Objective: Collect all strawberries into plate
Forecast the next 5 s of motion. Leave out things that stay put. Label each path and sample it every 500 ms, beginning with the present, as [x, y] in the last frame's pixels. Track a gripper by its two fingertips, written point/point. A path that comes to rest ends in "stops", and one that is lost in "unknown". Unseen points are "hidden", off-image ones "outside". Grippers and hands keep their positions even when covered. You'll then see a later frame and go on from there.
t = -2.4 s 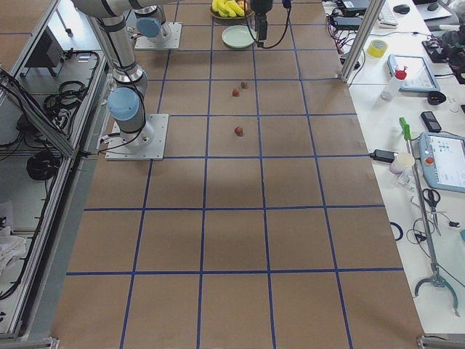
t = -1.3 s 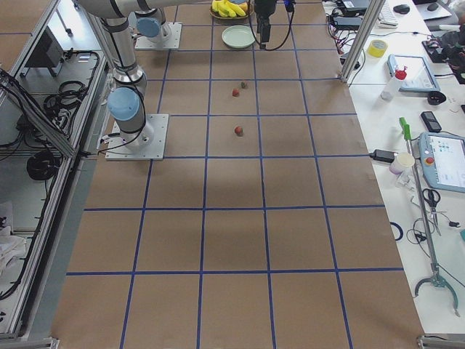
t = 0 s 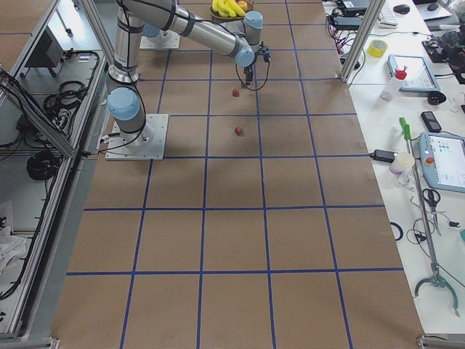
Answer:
dark red strawberry: [244, 85] [245, 81] [246, 77] [246, 73] [244, 68] [242, 66] hidden hidden hidden hidden hidden
red strawberry: [235, 92] [235, 92] [235, 92] [235, 92] [235, 92] [235, 92] [235, 92] [235, 92] [236, 85] [237, 78] [236, 73]
robot's right gripper: [247, 71]/[248, 82] [244, 79]/[245, 88] [244, 81]/[244, 85] [248, 67]/[248, 72] [243, 61]/[243, 67] [246, 53]/[247, 65] [248, 67]/[249, 80] [239, 82]/[240, 94] [236, 89]/[236, 95] [239, 73]/[239, 78] [238, 65]/[238, 71]

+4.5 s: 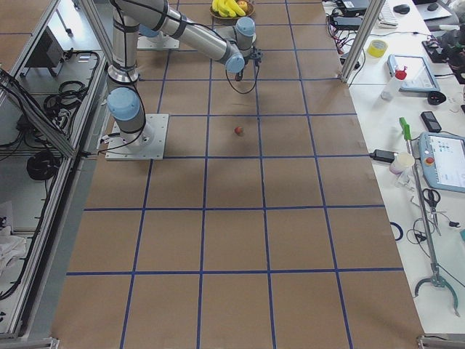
red strawberry: [237, 79] [236, 73] [236, 69] hidden hidden hidden hidden hidden hidden hidden [236, 69]
red strawberry: [238, 131] [238, 131] [238, 131] [238, 131] [239, 130] [241, 128] [243, 126] [245, 115] [246, 98] [247, 80] hidden
robot's left gripper: outside outside outside outside [253, 3]/[260, 10] [245, 35]/[255, 42] [243, 49]/[253, 57] [241, 55]/[250, 63] [241, 62]/[247, 67] [245, 60]/[248, 63] [248, 39]/[250, 42]
robot's right gripper: [239, 74]/[239, 79] [238, 65]/[238, 71] [247, 66]/[247, 79] [255, 94]/[255, 107] [243, 121]/[243, 134] [237, 126]/[237, 137] [242, 127]/[242, 132] [249, 102]/[249, 107] [249, 80]/[248, 85] [247, 73]/[247, 79] [247, 65]/[247, 71]

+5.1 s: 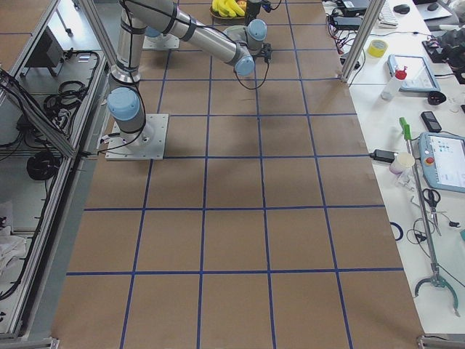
red strawberry: [236, 69] [236, 69] [236, 69] [236, 69] [236, 69] [236, 69] [236, 69] [237, 65] [243, 49] [245, 42] [246, 41]
robot's left gripper: [248, 37]/[250, 40] [243, 29]/[244, 31] [241, 26]/[244, 33] [245, 30]/[248, 40] [245, 46]/[245, 56] [241, 59]/[240, 68] [238, 64]/[236, 73] [237, 68]/[236, 73] [243, 56]/[242, 59] [246, 33]/[246, 37] [244, 32]/[244, 36]
robot's right gripper: [247, 65]/[247, 70] [245, 63]/[245, 70] [246, 55]/[247, 70] [255, 46]/[255, 59] [257, 37]/[257, 50] [265, 41]/[266, 55] [267, 42]/[268, 56] [267, 42]/[268, 56] [267, 39]/[268, 53] stops

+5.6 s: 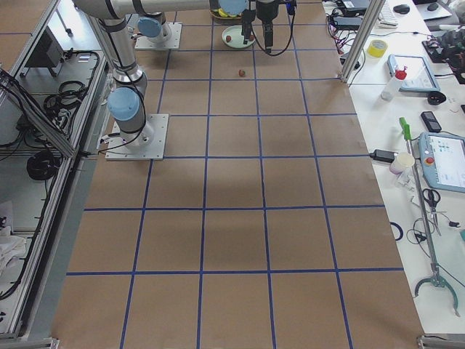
red strawberry: [242, 73] [242, 73] [242, 73] [242, 72] [241, 72] [243, 64] [248, 49] [251, 37] stops
robot's left gripper: [245, 38]/[248, 46] [247, 56]/[248, 64] [247, 65]/[245, 74] [244, 67]/[241, 77] [244, 68]/[242, 76] [245, 68]/[244, 72] [252, 49]/[252, 53] [247, 33]/[246, 36] [240, 33]/[240, 37] [246, 24]/[247, 33] outside/[259, 5]

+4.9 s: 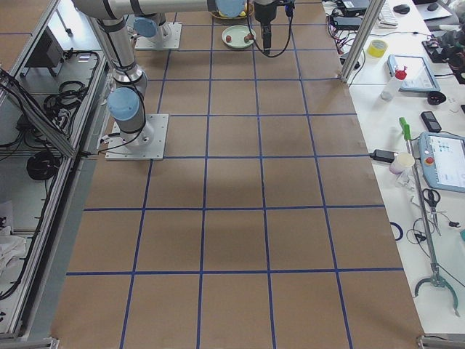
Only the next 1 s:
robot's left gripper: [256, 2]/[257, 12] outside outside

